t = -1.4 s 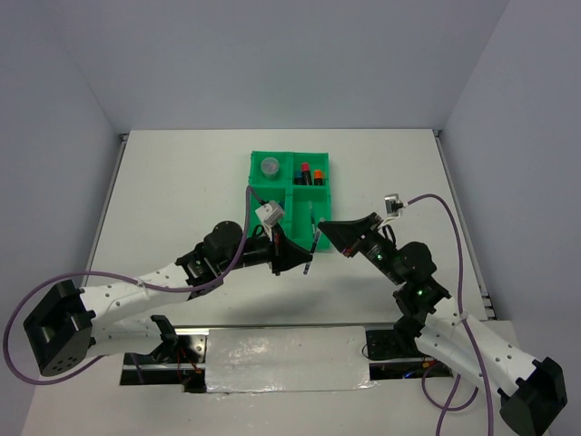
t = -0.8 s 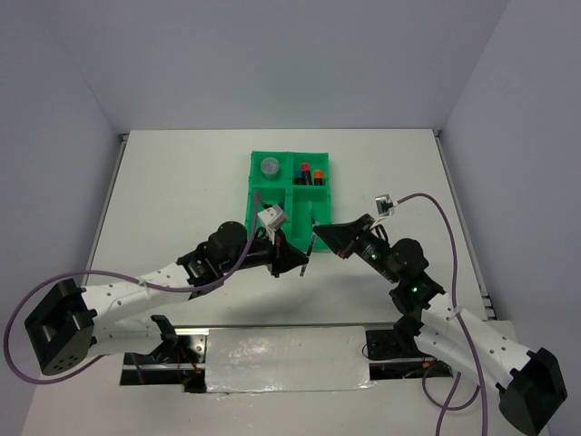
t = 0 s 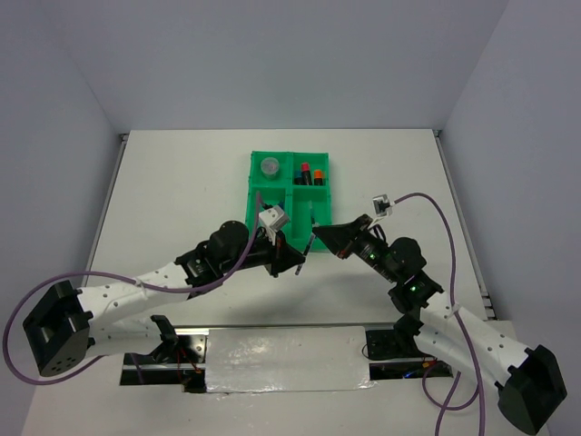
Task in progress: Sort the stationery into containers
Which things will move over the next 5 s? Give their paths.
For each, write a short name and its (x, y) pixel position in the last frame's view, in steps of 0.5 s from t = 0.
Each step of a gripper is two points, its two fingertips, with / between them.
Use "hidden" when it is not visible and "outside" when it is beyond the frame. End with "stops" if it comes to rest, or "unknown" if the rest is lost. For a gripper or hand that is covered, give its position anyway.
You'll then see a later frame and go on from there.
blue pen with clear cap: (307, 249) (303, 248) (299, 247) (296, 200) (301, 217) (305, 240) (310, 251) (310, 246) (310, 245) (311, 248) (313, 252)
robot's left gripper: (303, 254)/(303, 255) (294, 254)/(294, 254) (293, 253)/(293, 253) (296, 210)/(296, 210) (293, 206)/(293, 206) (299, 247)/(299, 247) (307, 261)/(307, 261) (309, 256)/(309, 256) (316, 253)/(319, 261) (318, 258)/(318, 259) (319, 265)/(320, 266)
robot's right gripper: (313, 230)/(315, 229) (305, 231)/(306, 230) (303, 232)/(305, 232) (294, 268)/(294, 268) (301, 261)/(309, 258) (312, 241)/(321, 225) (306, 245)/(312, 229) (306, 245)/(306, 243) (305, 242)/(305, 242) (302, 257)/(309, 233) (303, 244)/(310, 217)

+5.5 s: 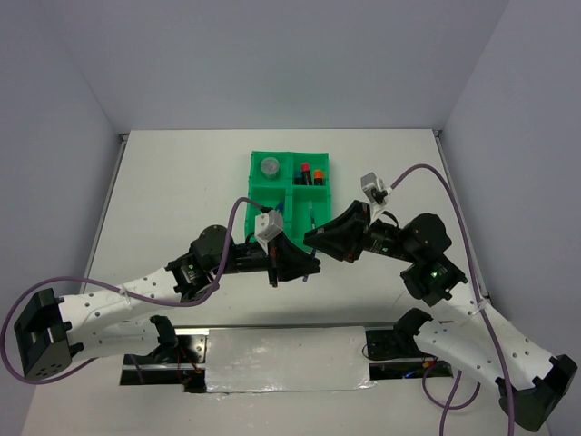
blue pen with clear cap: (313, 253) (314, 252) (309, 252) (305, 246) (304, 244) (305, 246) (306, 249) (308, 253) (308, 252) stops
robot's left gripper: (319, 265)/(320, 267) (319, 262)/(320, 263) (312, 261)/(312, 262) (310, 252)/(311, 253) (308, 250)/(309, 251) (311, 257)/(311, 258) (311, 259)/(311, 260) (314, 265)/(314, 267) (314, 265)/(314, 266) (315, 262)/(315, 263) (311, 260)/(312, 261)
robot's right gripper: (304, 236)/(305, 232) (304, 235)/(305, 230) (301, 236)/(303, 232) (298, 226)/(299, 223) (294, 222)/(296, 219) (296, 232)/(301, 223) (301, 236)/(310, 217) (294, 234)/(300, 219) (296, 231)/(297, 226) stops

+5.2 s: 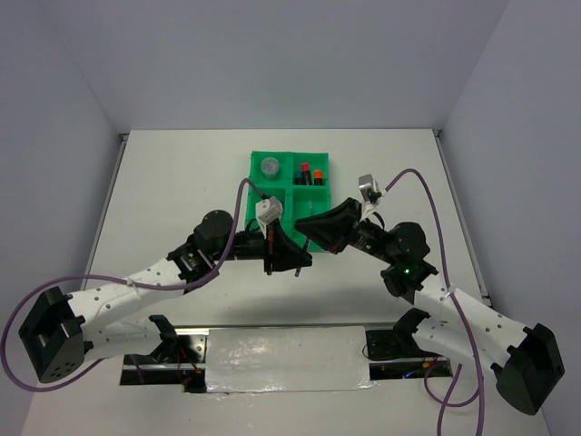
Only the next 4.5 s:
blue pen with clear cap: (306, 245) (305, 239) (302, 238) (300, 243) (308, 217) (314, 194) (310, 203) (306, 213) (303, 219) (303, 219)
robot's left gripper: (311, 257)/(312, 258) (310, 252)/(310, 253) (306, 252)/(307, 253) (305, 255)/(305, 256) (309, 246)/(309, 247) (318, 203)/(319, 204) (306, 213)/(312, 213) (305, 212)/(317, 213) (297, 190)/(319, 192) (173, 208)/(206, 200)
robot's right gripper: (294, 225)/(294, 223) (293, 218)/(294, 215) (290, 218)/(291, 216) (288, 230)/(291, 221) (321, 206)/(332, 192) (342, 211)/(361, 200) (340, 217)/(359, 206) (338, 218)/(357, 207) (338, 219)/(361, 207) (373, 224)/(405, 219)

